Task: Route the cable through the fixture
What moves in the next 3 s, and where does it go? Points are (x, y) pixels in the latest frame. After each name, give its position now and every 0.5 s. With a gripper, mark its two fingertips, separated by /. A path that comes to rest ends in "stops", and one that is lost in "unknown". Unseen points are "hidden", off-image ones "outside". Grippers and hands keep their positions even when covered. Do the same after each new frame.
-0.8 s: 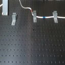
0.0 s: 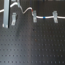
white cable with colored bands: (32, 11) (32, 12) (32, 12) (32, 13) (31, 14) (32, 15) (32, 15)
robot gripper: (19, 7)/(20, 6) (17, 9)/(18, 9) (16, 12)/(17, 11) (14, 14)/(15, 13) (12, 14)/(13, 13) (10, 14)/(11, 13) (9, 16)/(11, 15)

